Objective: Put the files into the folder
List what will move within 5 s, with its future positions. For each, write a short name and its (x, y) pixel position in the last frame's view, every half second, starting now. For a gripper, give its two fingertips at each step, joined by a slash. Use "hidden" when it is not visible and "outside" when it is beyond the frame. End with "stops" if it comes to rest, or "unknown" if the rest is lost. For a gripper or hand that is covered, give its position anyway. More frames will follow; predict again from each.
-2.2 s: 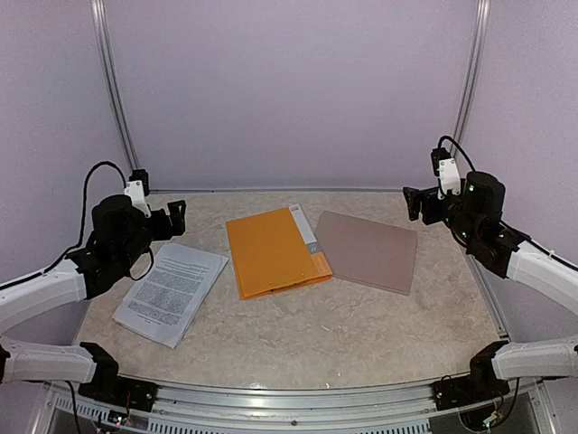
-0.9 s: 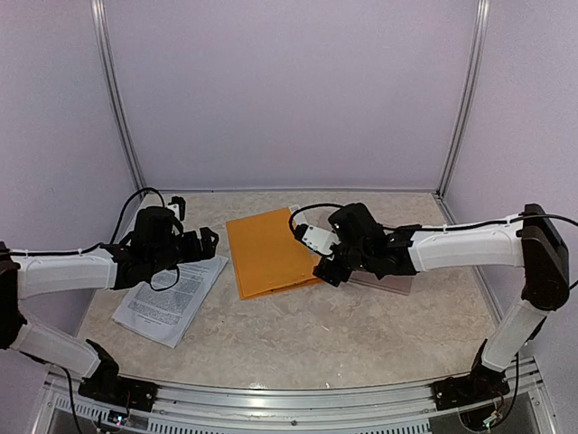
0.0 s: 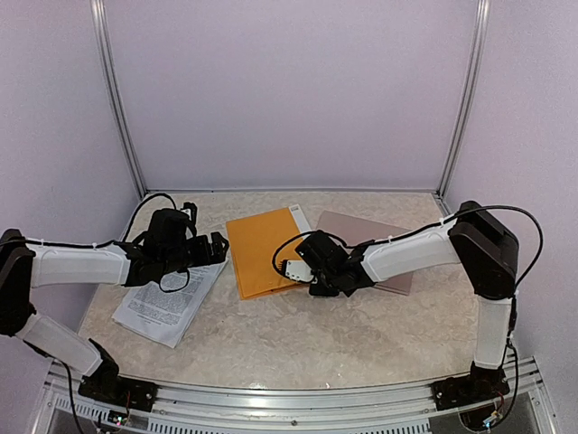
right gripper: (311, 291)/(312, 280) (309, 289)/(311, 279) (306, 288)/(309, 279) (303, 288)/(305, 278) (309, 286)/(311, 275) (311, 277)/(314, 268) (304, 286)/(308, 276) (306, 284)/(309, 275) (308, 281)/(311, 274) (308, 280)/(311, 274) (314, 275)/(316, 269)

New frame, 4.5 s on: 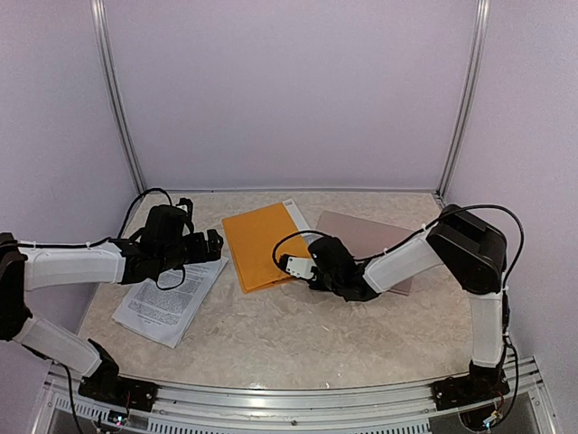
orange folder: (274, 246) (274, 244) (282, 239) (304, 234) (332, 237) (332, 246) (325, 265) (321, 270) (319, 259) (318, 257) (306, 291)
left gripper: (222, 239)/(212, 231) (222, 239)/(212, 231) (224, 238)/(214, 230) (230, 234)/(220, 226) (243, 219)/(231, 211) (260, 212)/(243, 204) (276, 204)/(258, 196) (283, 210)/(272, 202) (278, 204)/(274, 198) (273, 209)/(270, 204) (262, 242)/(260, 238)
right gripper: (308, 280)/(311, 274) (314, 274)/(316, 269) (328, 253)/(330, 249) (355, 219)/(358, 217) (379, 224)/(381, 221) (381, 228)/(383, 225) (377, 238)/(379, 235) (375, 243)/(376, 240) (372, 236)/(374, 232) (370, 225)/(371, 220) (359, 241)/(360, 236)

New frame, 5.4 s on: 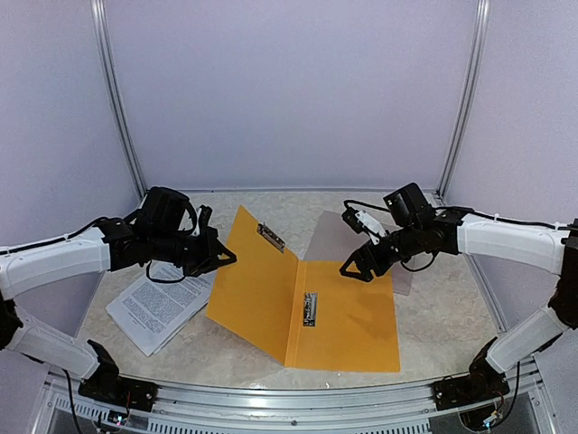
left gripper: (237, 259)/(234, 256) (217, 297)/(214, 293) (220, 318)/(218, 311) (244, 316)/(241, 307) (296, 311)/(291, 302) (307, 285)/(303, 278) (293, 294)/(289, 288) (287, 310)/(283, 303) (286, 322)/(283, 316) (290, 326)/(284, 317) (297, 326)/(287, 311)
right gripper: (340, 274)/(341, 269) (319, 291)/(321, 284) (306, 310)/(308, 302) (314, 307)/(315, 299) (329, 299)/(330, 293) (325, 303)/(326, 297) (309, 300)/(310, 293) (302, 299)/(303, 292) stops

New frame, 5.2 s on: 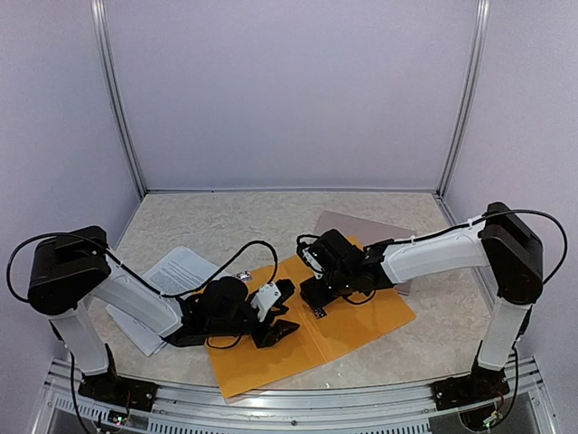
orange folder: (304, 312) (303, 314) (303, 320) (304, 324) stops
left gripper: (300, 325)/(288, 309) (289, 304)/(276, 288) (280, 301)/(268, 285) (291, 301)/(283, 281) (309, 303)/(307, 281) (313, 310)/(315, 289) (315, 313)/(316, 295) (317, 312)/(317, 296) (318, 312)/(318, 298) stops
right gripper: (302, 297)/(302, 288) (305, 302)/(304, 294) (311, 307)/(312, 299) (327, 306)/(328, 299) (340, 303)/(341, 298) (341, 307)/(343, 303) (339, 310)/(341, 306) (337, 315)/(339, 311) stops

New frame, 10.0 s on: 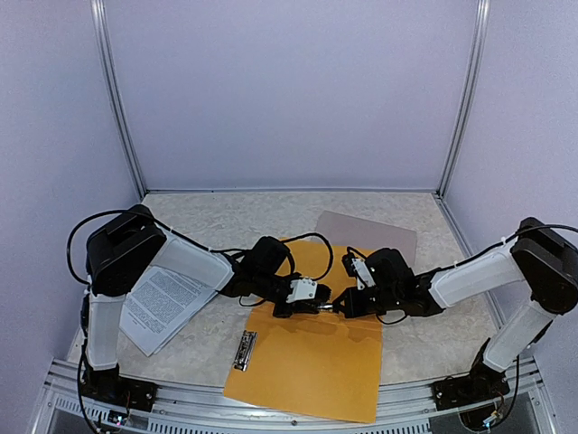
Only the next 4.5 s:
left gripper: (319, 312)/(322, 303) (313, 309)/(311, 302) (302, 305)/(295, 300) (285, 308)/(276, 303) (269, 308)/(259, 303) (265, 303)/(254, 296) (274, 293)/(263, 285) (266, 287)/(255, 280) (253, 281)/(242, 275) (242, 278)/(231, 272)
right gripper: (332, 310)/(333, 305) (330, 306)/(330, 301) (322, 301)/(323, 296) (297, 300)/(298, 295) (277, 304)/(278, 299) (278, 304)/(279, 298) (294, 298)/(296, 292) (284, 303)/(286, 296) (266, 306)/(267, 299) (254, 310)/(255, 303)

